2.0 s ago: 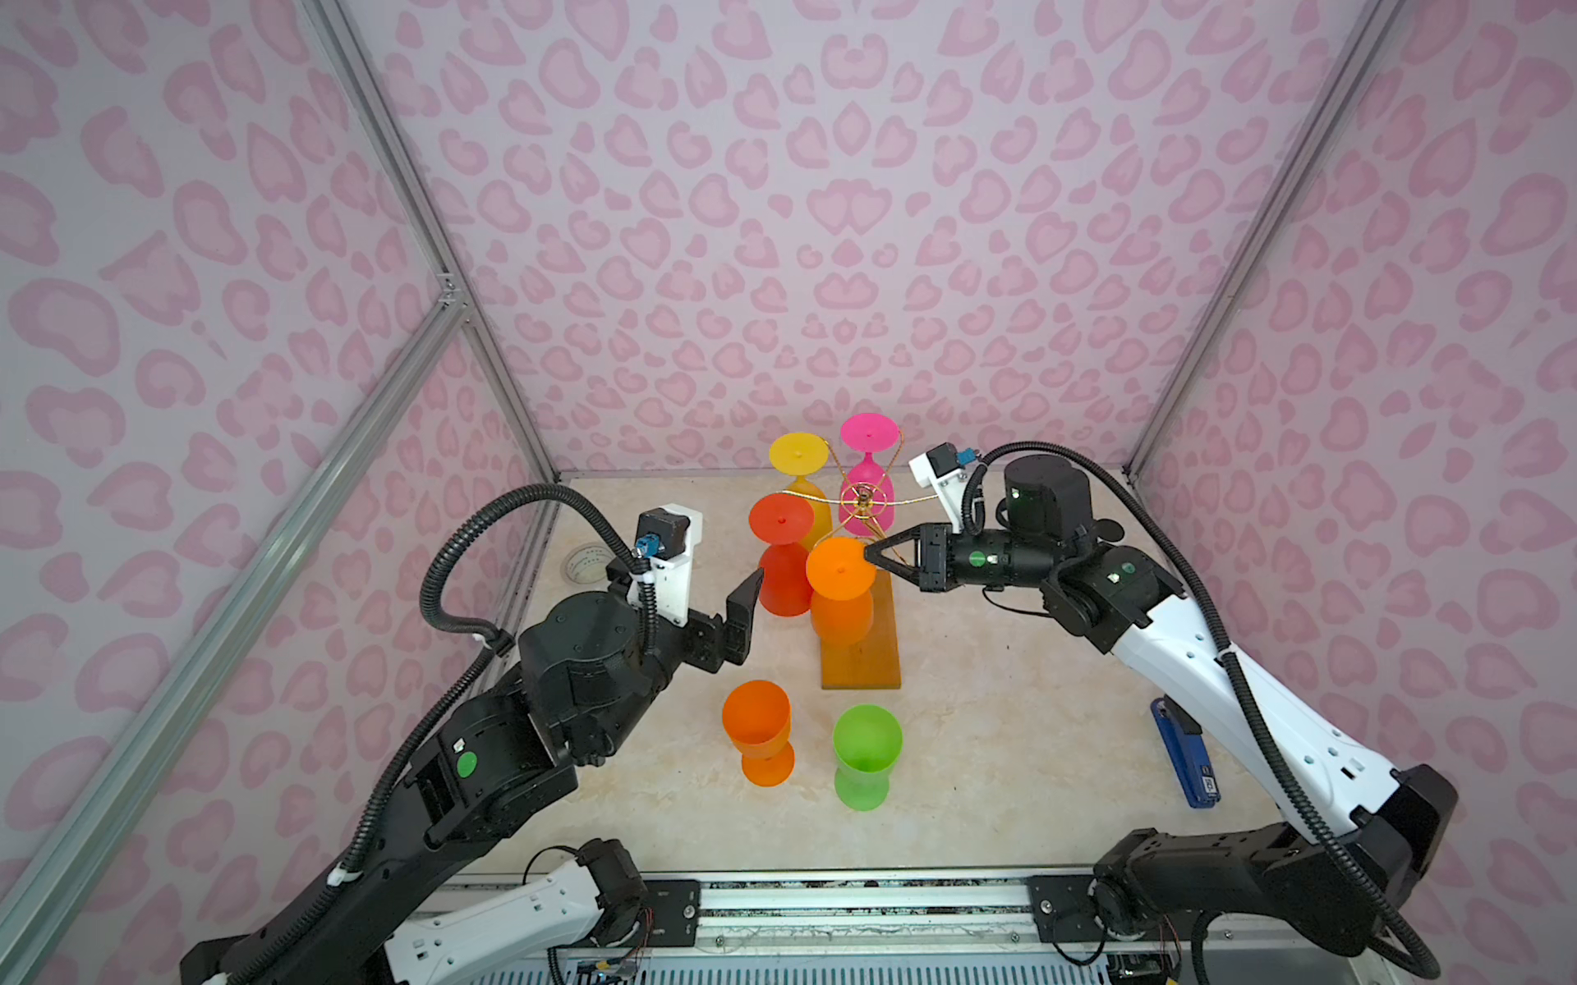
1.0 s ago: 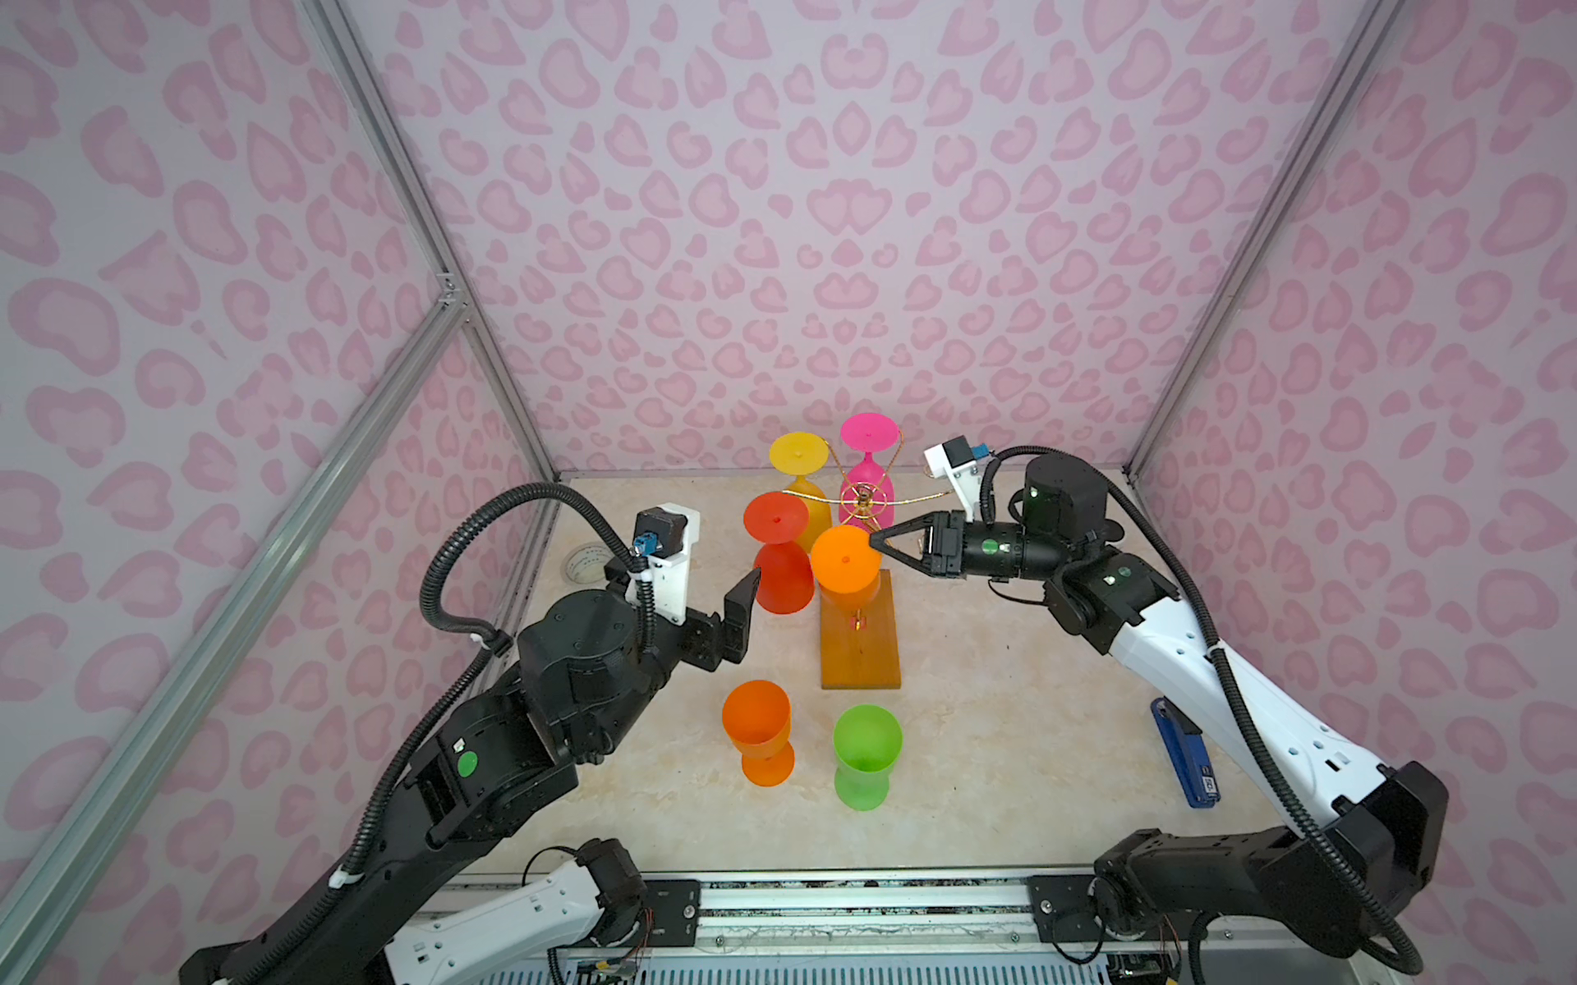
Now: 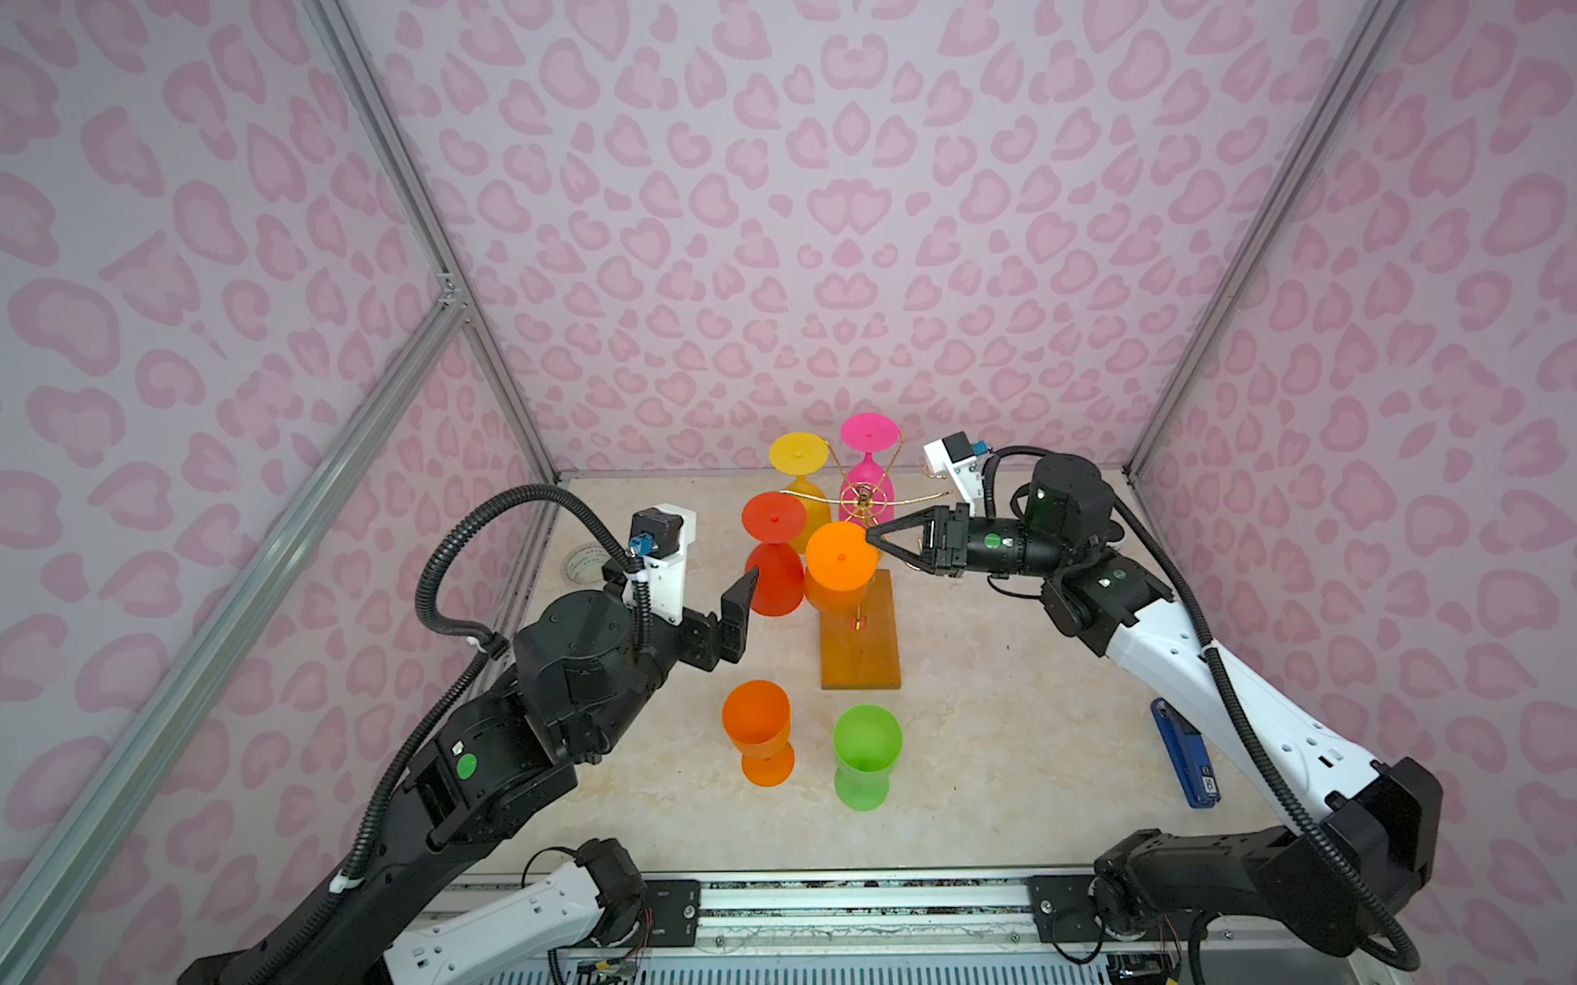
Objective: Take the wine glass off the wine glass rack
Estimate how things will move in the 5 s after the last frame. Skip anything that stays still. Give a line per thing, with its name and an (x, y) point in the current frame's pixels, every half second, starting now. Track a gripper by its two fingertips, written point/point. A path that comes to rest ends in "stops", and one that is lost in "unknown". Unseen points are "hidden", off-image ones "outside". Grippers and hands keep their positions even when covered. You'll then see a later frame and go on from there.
orange wine glass: (838, 564) (833, 562) (835, 554) (845, 553) (854, 552) (863, 555) (871, 561) (880, 572) (891, 585) (910, 600) (924, 587)
robot's left gripper: (679, 544)/(756, 569) (673, 549)/(750, 574) (667, 553)/(745, 576) (669, 553)/(746, 576) (678, 551)/(754, 575) (689, 546)/(764, 571) (699, 542)/(774, 567) (707, 539)/(780, 565) (720, 534)/(793, 561) (736, 522)/(807, 549) (735, 504)/(804, 528)
robot's right gripper: (868, 535)/(868, 536) (860, 528)/(860, 528) (861, 515)/(861, 515) (873, 510)/(874, 510) (886, 512)/(886, 512) (899, 513)/(899, 513) (909, 520)/(909, 520) (916, 532)/(916, 532) (931, 553)/(931, 553) (958, 569)/(958, 569) (978, 558)/(978, 558)

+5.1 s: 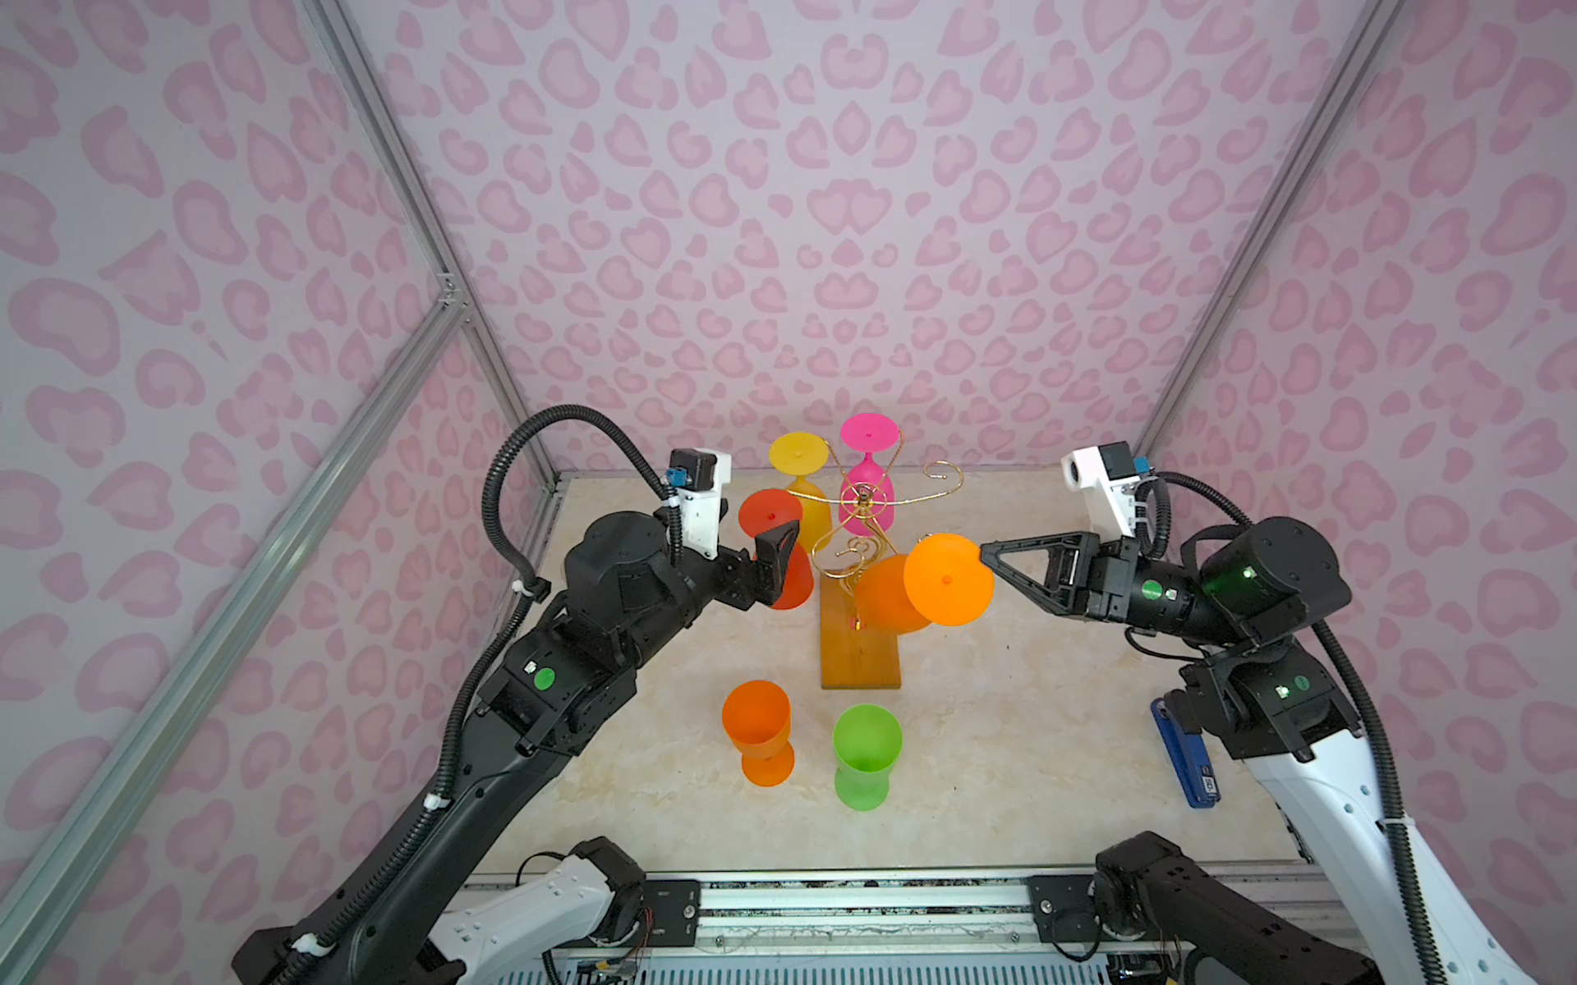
orange wine glass: (926, 584) (924, 549) (917, 521) (912, 500) (908, 489) (902, 485) (890, 485) (875, 490) (862, 488) (838, 485) (678, 502)
robot's left gripper: (731, 504)/(798, 525) (766, 497)/(816, 523) (811, 496)/(833, 522) (826, 498)/(839, 522) (843, 505)/(850, 530) (842, 504)/(845, 525) (840, 505)/(842, 520) (835, 508)/(835, 516) (832, 509)/(832, 511) (808, 513)/(809, 515) (679, 535)/(683, 537)
robot's right gripper: (982, 551)/(981, 551) (982, 518)/(982, 518) (982, 484)/(981, 484) (981, 469)/(981, 469) (978, 459)/(977, 459) (985, 450)/(984, 451) (992, 445)/(992, 445) (991, 445)/(990, 445) (1002, 445)/(1001, 445) (1014, 443)/(1007, 445) (999, 479)/(1005, 483)

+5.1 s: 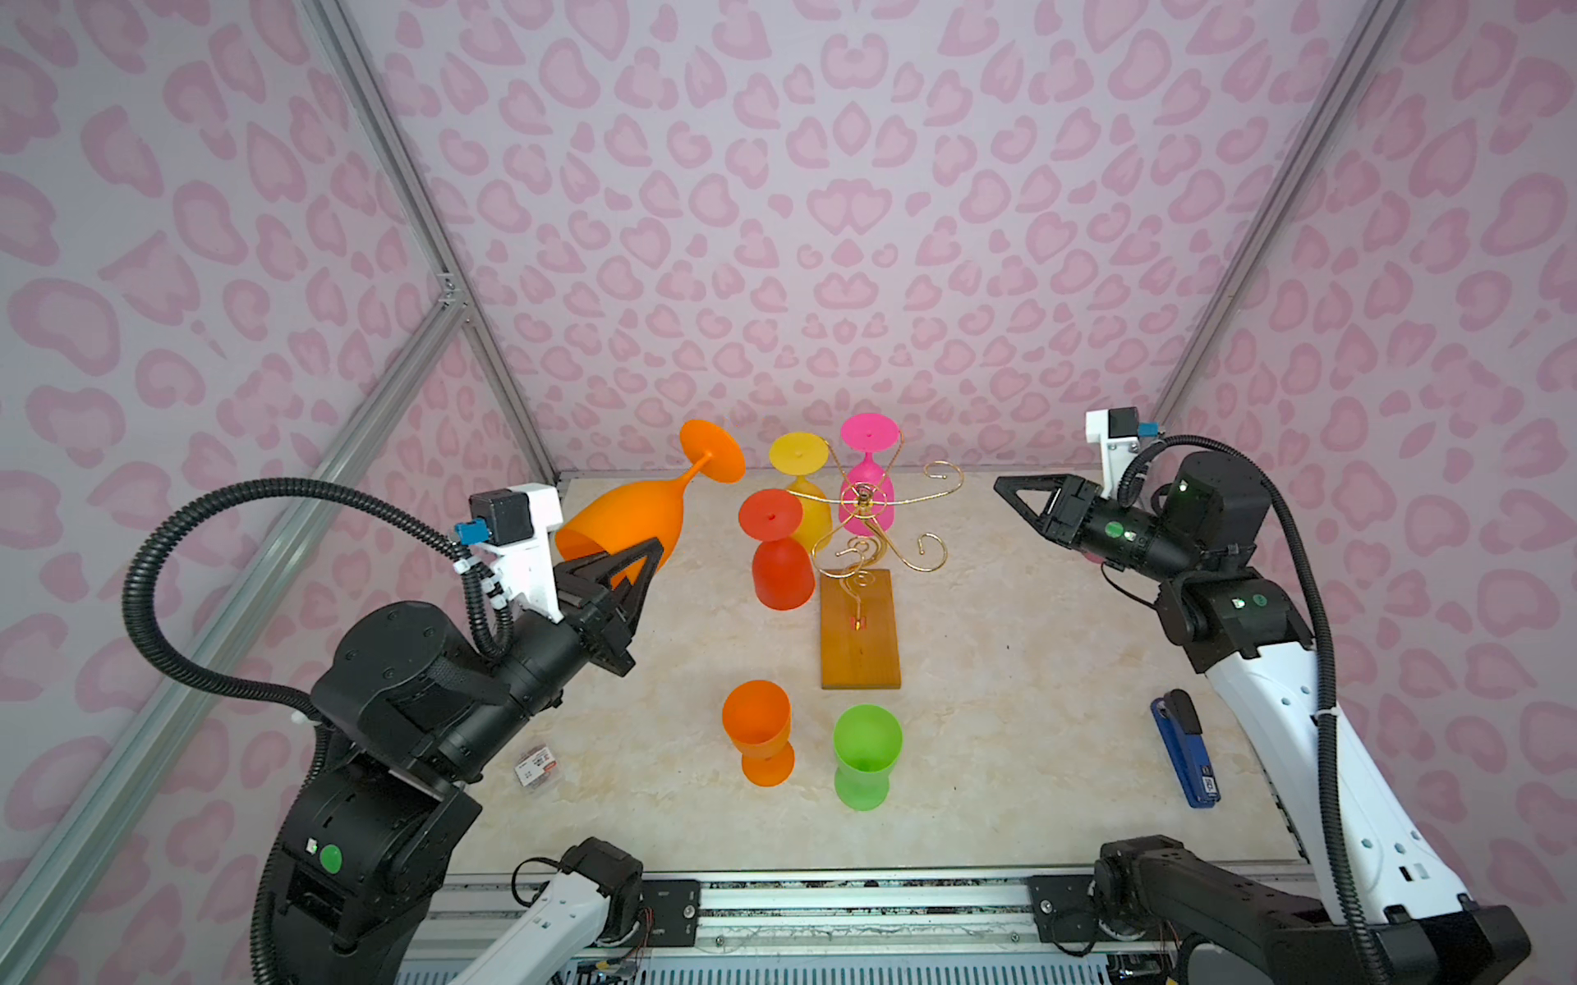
orange wine glass: (646, 505) (656, 557) (682, 614) (705, 656) (710, 674) stops
robot's left gripper: (658, 540)/(662, 541) (642, 571)/(647, 571) (700, 627)/(704, 627) (722, 657)/(726, 656) (729, 664)/(732, 664) (729, 669)/(734, 669) (720, 662)/(751, 660) (696, 614)/(744, 609) (727, 530)/(755, 512) (742, 526)/(764, 507) (749, 523)/(765, 508)
robot's right gripper: (997, 482)/(1004, 486) (994, 492)/(1002, 496) (988, 498)/(996, 502) (982, 502)/(991, 506) (981, 506)/(990, 511) (981, 510)/(990, 515) (983, 513)/(992, 518) stops

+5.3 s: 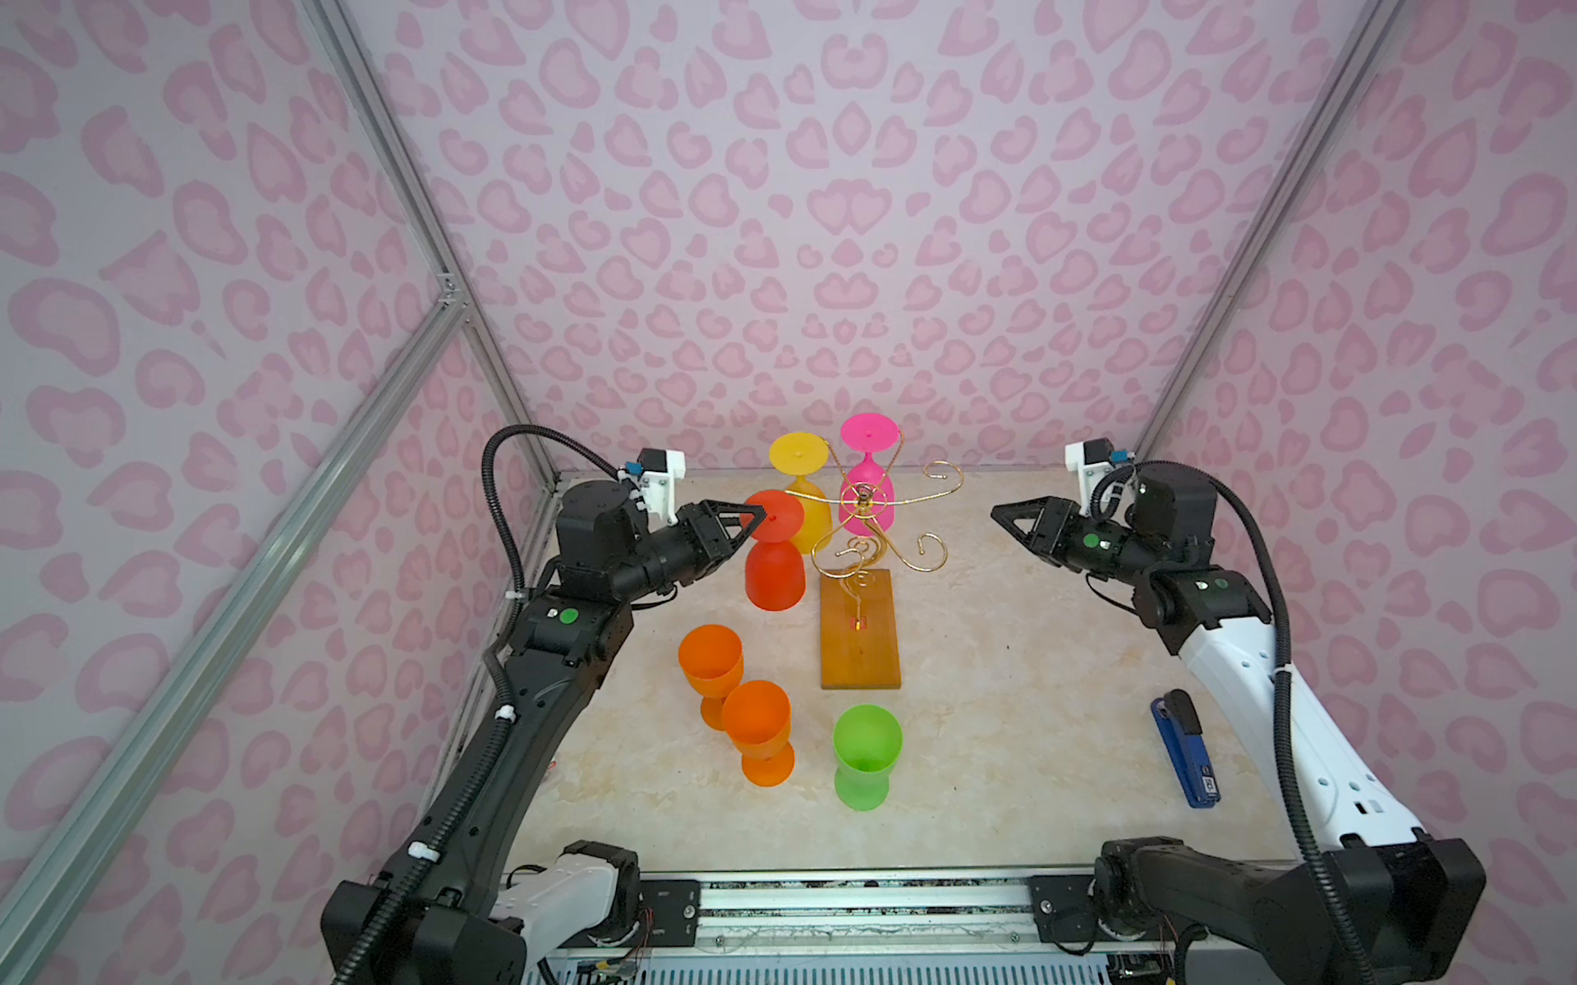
red wine glass: (774, 549) (771, 552) (769, 537) (767, 525) (770, 516) (778, 515) (787, 517) (791, 521) (793, 525) (796, 537) (786, 555)
robot's left gripper: (752, 522)/(763, 511) (756, 520)/(761, 515) (760, 518)/(762, 516) (756, 507)/(758, 505) (760, 497)/(762, 495) (767, 493)/(769, 491) (778, 501)/(779, 500) (784, 508)/(786, 507) (789, 514)/(791, 513) (788, 523)/(791, 523) (781, 549)/(783, 549)

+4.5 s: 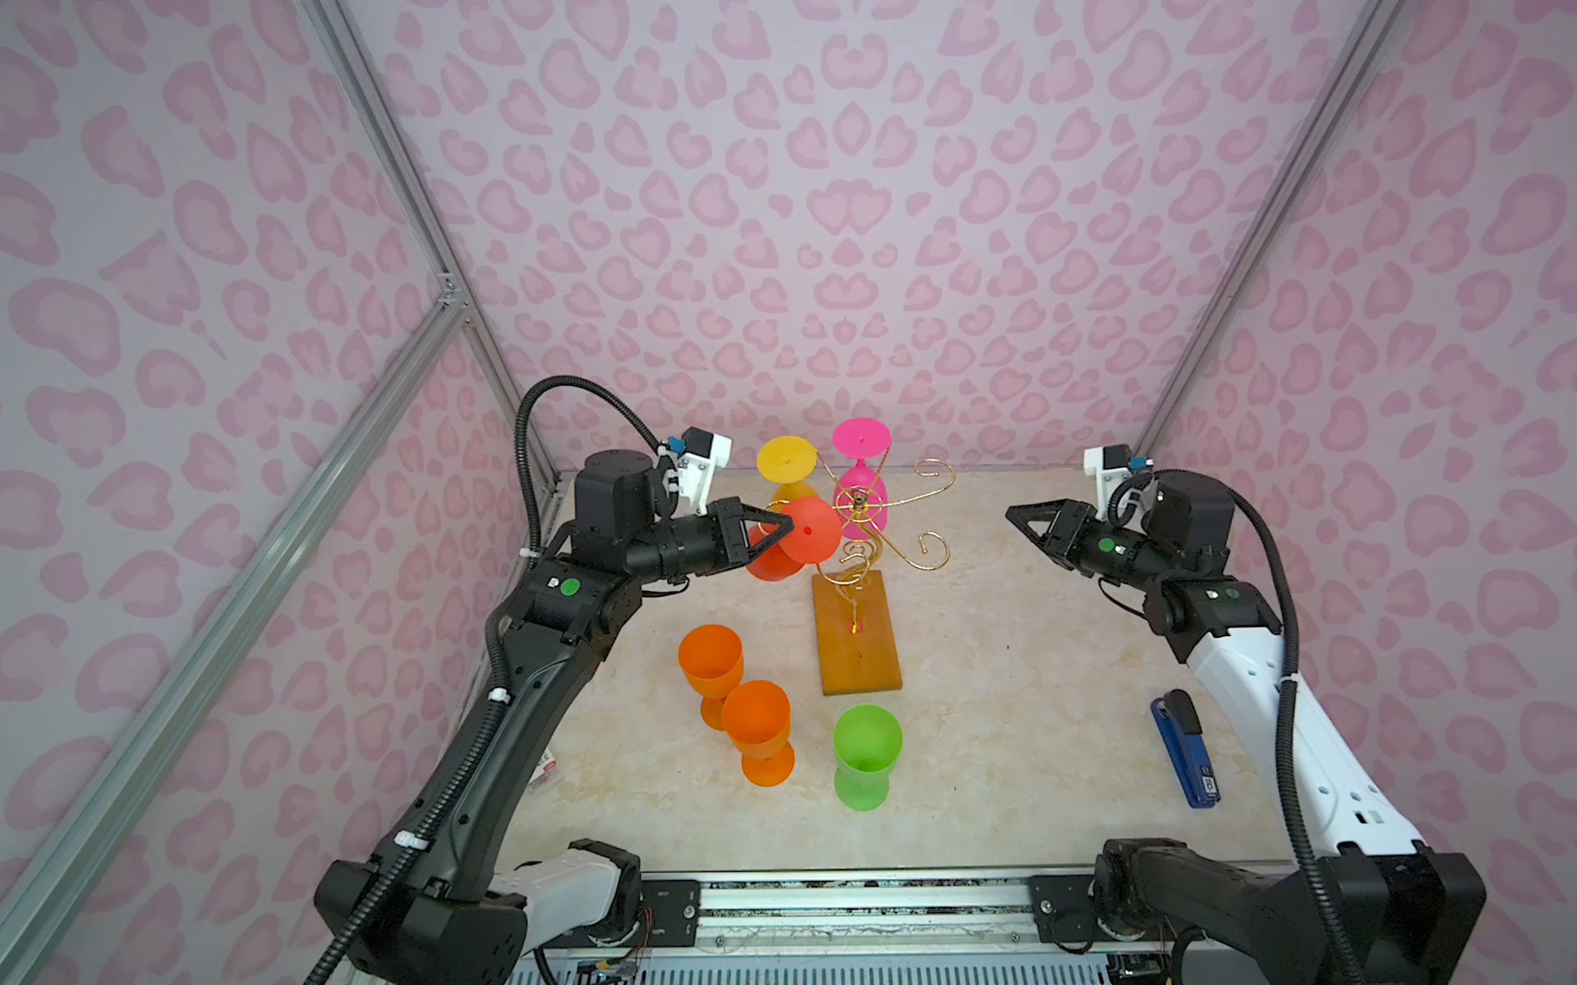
red wine glass: (796, 537) (786, 555) (772, 560) (785, 517) (818, 457) (848, 434) (876, 431) (886, 429) (890, 427) (894, 426) (947, 406)
robot's left gripper: (788, 523)/(791, 523) (781, 550)/(783, 549) (754, 569)/(755, 569) (755, 520)/(756, 521) (782, 452)/(782, 452) (795, 431)/(793, 431) (810, 430)/(807, 429) (820, 425)/(817, 424) (817, 408)/(813, 406) (828, 409)/(812, 401) (840, 424)/(805, 409)
robot's right gripper: (1009, 511)/(1016, 518) (1011, 510)/(1018, 517) (1011, 508)/(1018, 514) (1016, 487)/(1022, 492) (980, 456)/(982, 458) (947, 442)/(945, 444) (948, 433)/(942, 433) (948, 435)/(941, 435) (951, 432)/(947, 431) (950, 438)/(948, 438) (980, 420)/(980, 420)

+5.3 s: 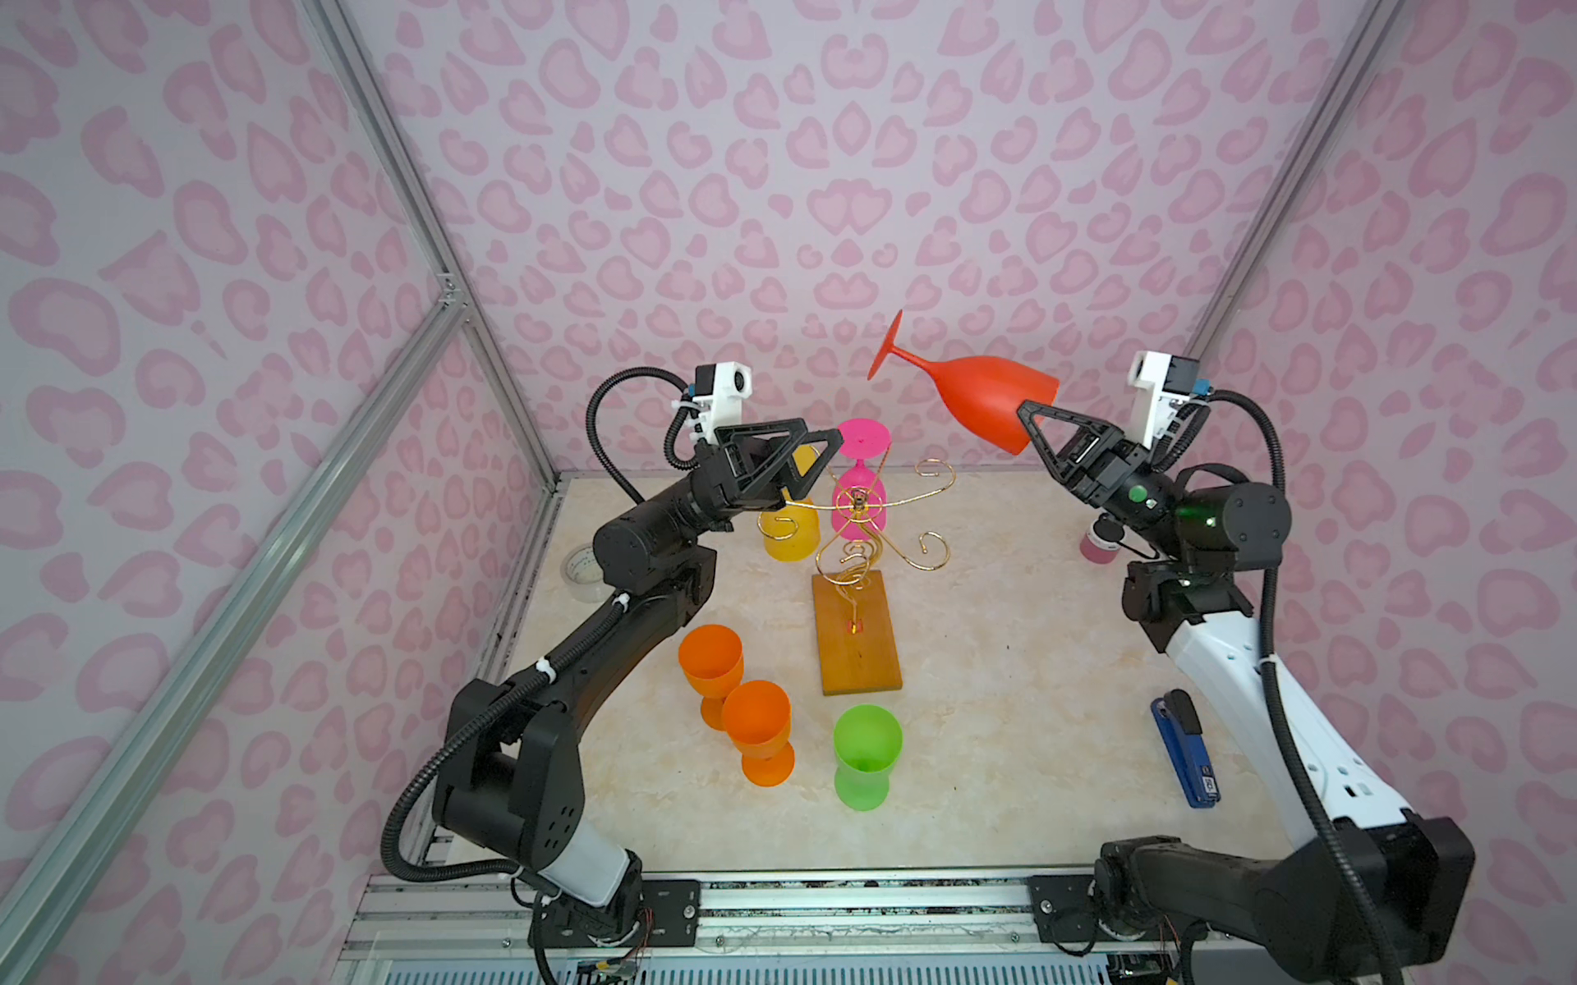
red wine glass: (978, 394) (1047, 452) (1030, 556) (993, 642) (973, 683) (951, 694) stops
robot's left gripper: (840, 438)/(806, 429) (834, 449)/(811, 457) (830, 453)/(821, 464) (824, 446)/(818, 457) (820, 439)/(815, 450) (818, 438)/(814, 447) (817, 438)/(813, 447) (813, 436)/(809, 444) (804, 433)/(802, 438) (763, 435)/(770, 426) (762, 459)/(773, 441)
robot's right gripper: (1021, 406)/(1021, 406) (1062, 463)/(1063, 463) (1029, 552)/(1030, 552) (990, 647)/(991, 647) (958, 683)/(959, 683) (936, 693)/(936, 693) (923, 703)/(935, 695) (939, 662)/(954, 655) (963, 631)/(978, 626) (1002, 592)/(1017, 590) (1029, 558)/(1051, 557)

